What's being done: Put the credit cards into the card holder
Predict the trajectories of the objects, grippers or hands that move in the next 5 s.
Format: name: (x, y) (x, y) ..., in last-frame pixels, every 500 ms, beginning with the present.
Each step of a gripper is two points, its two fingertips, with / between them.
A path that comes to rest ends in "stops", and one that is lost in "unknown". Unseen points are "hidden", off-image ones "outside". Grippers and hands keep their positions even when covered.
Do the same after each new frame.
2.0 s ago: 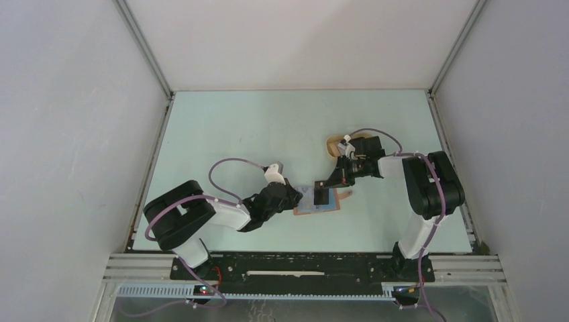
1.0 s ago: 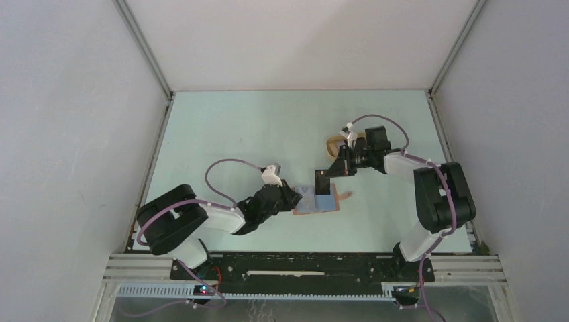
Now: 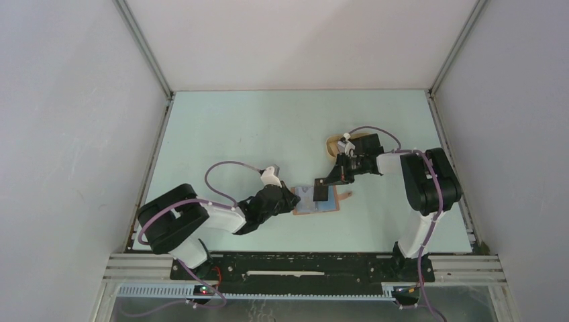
black credit card: (321, 189) (319, 193) (320, 198) (318, 198) (319, 198) (317, 198) (312, 198) (311, 198) stops
robot's right gripper: (323, 183)/(323, 183) (322, 188)/(322, 188) (322, 192)/(322, 192) (319, 192)/(319, 192) (322, 193)/(322, 193) (320, 193)/(320, 193) (312, 192)/(314, 193) (311, 194)/(317, 195) (308, 195)/(314, 196) stops

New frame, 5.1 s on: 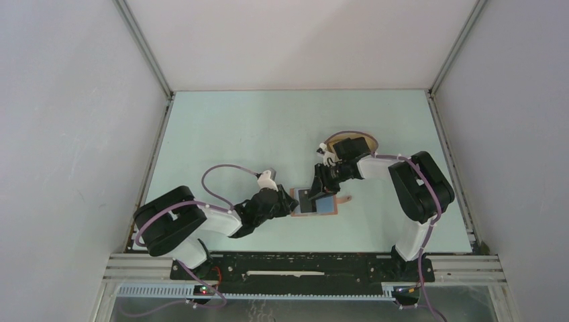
robot's left gripper: (294, 202)/(297, 202) (294, 202)/(297, 201) (294, 202)/(297, 201) (291, 201)/(296, 201) (279, 176)/(297, 185) (287, 160)/(306, 170) stops
robot's right gripper: (308, 198)/(312, 199) (309, 198)/(315, 198) (307, 206)/(312, 204) (312, 197)/(317, 191) (337, 159)/(347, 143) (336, 146)/(350, 138) (335, 146)/(345, 140) (337, 150)/(346, 144) (339, 149)/(347, 143) (343, 147)/(354, 141) (340, 148)/(352, 143)

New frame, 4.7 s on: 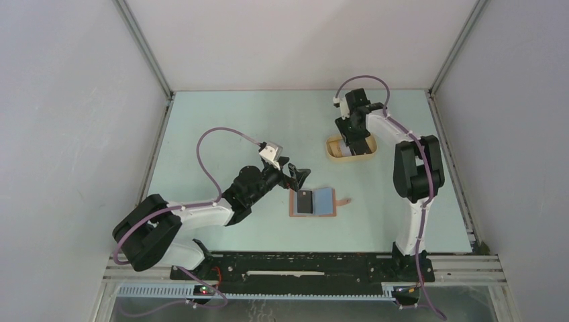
silver credit card: (347, 148) (348, 147) (349, 147) (355, 145) (363, 142) (364, 142) (361, 141) (355, 139) (354, 134) stops
robot's left gripper: (290, 159)/(309, 169) (290, 159)/(309, 169) (290, 159)/(309, 170) (290, 159)/(309, 170) (290, 159)/(309, 170) (290, 159)/(309, 170) (307, 152)/(322, 165) (321, 139)/(333, 143) (337, 123)/(348, 123) (344, 127)/(350, 125) (351, 125)/(353, 125)
robot's right gripper: (347, 145)/(357, 141) (337, 150)/(349, 144) (341, 152)/(350, 147) (351, 143)/(355, 141) (359, 140)/(361, 139) (368, 139)/(368, 139) (367, 140)/(367, 140) (357, 140)/(357, 140) (362, 133)/(362, 133) stops

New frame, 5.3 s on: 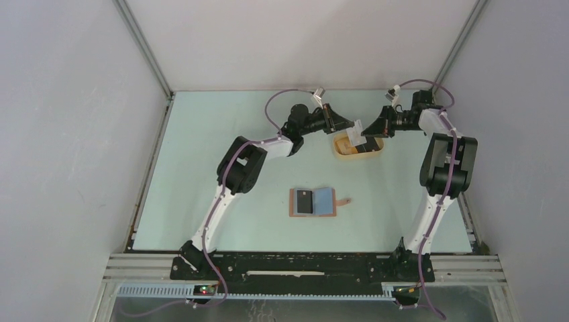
robot's left gripper: (354, 125)/(354, 125) (356, 127)/(356, 127) (356, 129)/(356, 129) (354, 128)/(354, 128) (352, 127)/(352, 127) (348, 129)/(351, 128) (340, 129)/(344, 128) (347, 129)/(350, 128) (349, 132)/(352, 130) (350, 134)/(353, 132) (352, 138)/(353, 137)
robot's right gripper: (362, 134)/(362, 134) (361, 132)/(364, 134) (356, 133)/(359, 134) (350, 138)/(355, 138) (353, 137)/(353, 137) (357, 138)/(357, 138) (359, 139)/(359, 139) (357, 136)/(357, 136) (358, 135)/(358, 135) stops

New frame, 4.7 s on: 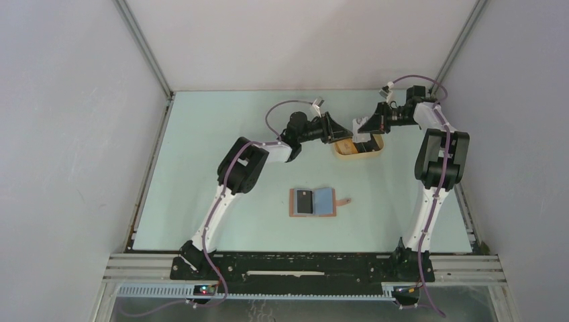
silver credit card: (361, 131) (360, 130) (361, 130) (360, 132) (361, 133) (362, 135) (366, 136) (371, 130) (363, 141) (350, 164) (336, 189)
silver credit card: hidden hidden hidden hidden hidden (357, 134) (352, 135) (350, 142) stops
robot's left gripper: (351, 136)/(353, 134) (353, 138)/(354, 137) (355, 136)/(355, 136) (354, 138)/(354, 138) (353, 139)/(353, 139) (351, 139)/(351, 139) (347, 140)/(347, 140) (344, 143)/(346, 142) (326, 139)/(333, 140) (298, 166)/(310, 178) (302, 180)/(308, 195)
robot's right gripper: (359, 131)/(359, 131) (359, 130)/(359, 130) (359, 130)/(359, 130) (359, 133)/(360, 134) (359, 134)/(360, 135) (361, 136)/(362, 137) (367, 136)/(367, 136) (371, 129)/(371, 129) (373, 126)/(373, 126) (349, 172)/(349, 172) (332, 189)/(332, 189)

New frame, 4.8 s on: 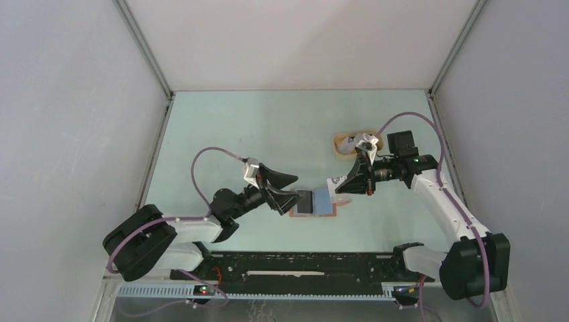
silver credit card: (338, 189) (332, 191) (323, 196) (310, 202) (306, 204) (307, 200) (308, 198) (308, 199) (310, 200) stops
robot's left gripper: (298, 178)/(306, 193) (314, 180)/(320, 189) (327, 182)/(327, 182) (307, 193)/(307, 193) (304, 193)/(304, 193) (306, 190)/(306, 190) (305, 186)/(305, 186) (305, 189)/(305, 189) (309, 190)/(309, 190) (309, 191)/(309, 191) (313, 192)/(313, 192)
robot's right gripper: (336, 189)/(336, 189) (327, 193)/(327, 193) (327, 196)/(325, 189) (337, 216)/(336, 193) (326, 201)/(326, 201) stops

